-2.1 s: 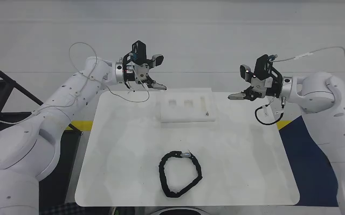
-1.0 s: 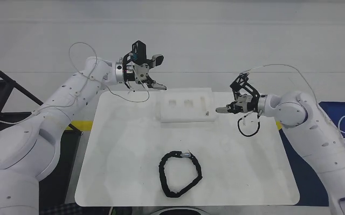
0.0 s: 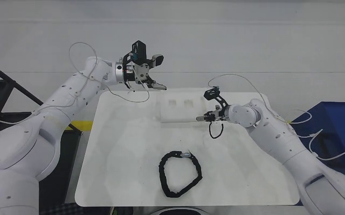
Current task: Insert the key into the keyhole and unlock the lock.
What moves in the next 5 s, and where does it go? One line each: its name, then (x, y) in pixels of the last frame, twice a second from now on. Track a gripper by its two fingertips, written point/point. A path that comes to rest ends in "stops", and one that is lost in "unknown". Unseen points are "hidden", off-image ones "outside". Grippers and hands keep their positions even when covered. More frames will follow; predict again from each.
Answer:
small metal key: hidden hidden hidden hidden hidden hidden hidden hidden hidden (213, 91) (222, 97)
robot's right gripper: (196, 120)/(215, 111) (192, 120)/(211, 110) (192, 117)/(212, 108) (190, 116)/(210, 107) (191, 118)/(211, 110) (199, 116)/(209, 112) (204, 115)/(208, 114) (208, 110)/(208, 110) (207, 100)/(208, 100) (213, 89)/(213, 89) (223, 98)/(223, 98)

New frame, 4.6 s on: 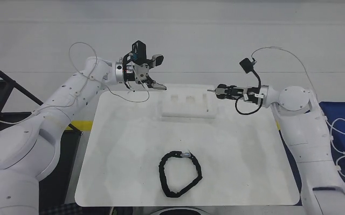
small metal key: (213, 91) (225, 98) (230, 101) stops
black chain lock: (180, 174) (180, 174) (180, 174) (180, 174) (180, 174) (180, 174) (180, 174) (180, 174) (180, 174) (180, 173) (180, 164)
robot's left gripper: (162, 57)/(166, 89) (162, 57)/(166, 89) (163, 57)/(166, 89) (178, 94)/(176, 128) (179, 123)/(175, 155) (179, 131)/(175, 162) (179, 131)/(175, 162) (184, 138)/(179, 168) (184, 141)/(179, 170) (185, 147)/(183, 161) (186, 145)/(186, 146)
robot's right gripper: (214, 91)/(214, 91) (226, 100)/(226, 100) (232, 101)/(232, 101) stops

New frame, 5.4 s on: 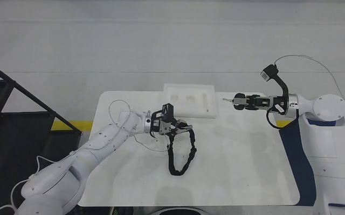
small metal key: (230, 101) (226, 112) (224, 120) (226, 120) (226, 121) (225, 123) (222, 124) (218, 126) (215, 127) (213, 126) (212, 126)
black chain lock: (182, 148) (185, 123) (203, 125) (203, 121) (200, 123) (197, 125) (196, 127) (194, 129) (192, 131) stops
robot's left gripper: (187, 127)/(187, 128) (190, 108)/(190, 109) (209, 109)/(209, 110) (212, 111)/(212, 112) (210, 118)/(210, 120) (205, 115)/(204, 116) (202, 118)/(202, 119) (200, 121)/(199, 122) stops
robot's right gripper: (232, 101)/(232, 101) (229, 113)/(229, 113) (225, 120)/(225, 120) (228, 121)/(228, 121) (227, 121)/(227, 121) (225, 124)/(226, 123) (219, 126)/(220, 126) (214, 130)/(214, 129) (215, 128)/(215, 128) (211, 127)/(212, 127) (209, 127)/(209, 126)

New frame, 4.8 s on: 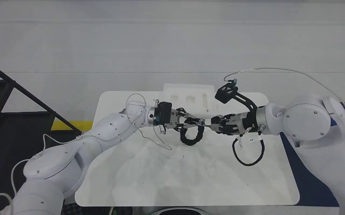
small metal key: (212, 126) (211, 126) (210, 125) (208, 125) (206, 124) (207, 120) (209, 114) (211, 107) (212, 106) (212, 107) (212, 111)
black chain lock: (192, 132) (192, 132) (192, 132) (191, 132) (191, 132) (191, 131) (192, 127) stops
robot's left gripper: (199, 121)/(199, 122) (199, 121)/(199, 122) (199, 121)/(199, 122) (199, 121)/(199, 122) (200, 122)/(200, 124) (200, 121)/(200, 122) (200, 110)/(200, 111) (200, 108)/(200, 110) (199, 109)/(199, 110) (202, 109)/(202, 110) (202, 111)/(202, 112)
robot's right gripper: (210, 127)/(210, 127) (209, 126)/(209, 126) (208, 127)/(209, 126) (207, 126)/(207, 126) (205, 125)/(205, 125) (199, 125)/(214, 113) (208, 138)/(218, 107) (209, 136)/(220, 104) (211, 139)/(221, 100) (206, 146)/(214, 106) (213, 140)/(221, 101)

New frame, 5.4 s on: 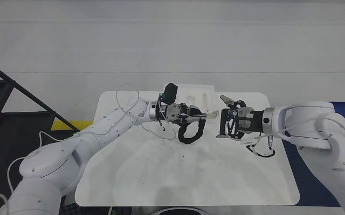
small metal key: (211, 114) (210, 115) (211, 115) (211, 114) (211, 114) (212, 115) (212, 116) (210, 118) (206, 137) (203, 152) (201, 156)
black chain lock: (192, 128) (189, 126) (190, 126) (191, 127) (191, 128) (191, 128) (191, 129) (191, 133) (186, 141) (182, 146) (182, 148)
robot's left gripper: (201, 114)/(201, 115) (200, 114)/(200, 115) (202, 113)/(202, 114) (202, 113)/(202, 114) (202, 113)/(202, 114) (203, 114)/(203, 115) (202, 115)/(202, 116) (202, 117)/(202, 119) (196, 133)/(195, 135) (190, 156)/(189, 157) (190, 134)/(188, 156)
robot's right gripper: (217, 140)/(221, 99) (218, 138)/(219, 97) (216, 133)/(215, 99) (214, 117)/(214, 107) (212, 117)/(212, 112) (211, 114)/(211, 113) (210, 115)/(211, 114) (208, 118)/(208, 117) (215, 129)/(222, 106) (227, 141)/(238, 104) (226, 145)/(234, 108)

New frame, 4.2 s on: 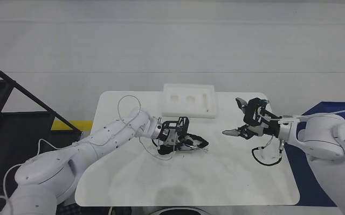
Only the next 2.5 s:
small metal key: (204, 150) (202, 154) (201, 157) (199, 161) stops
robot's left gripper: (192, 145)/(192, 146) (189, 156)/(189, 162) (184, 110)/(183, 137) (173, 80)/(174, 109) (170, 57)/(172, 90) (167, 48)/(171, 82)
robot's right gripper: (223, 136)/(234, 102) (226, 143)/(236, 106) (226, 144)/(232, 108) (224, 121)/(229, 92) (225, 105)/(232, 75) (226, 104)/(232, 74)

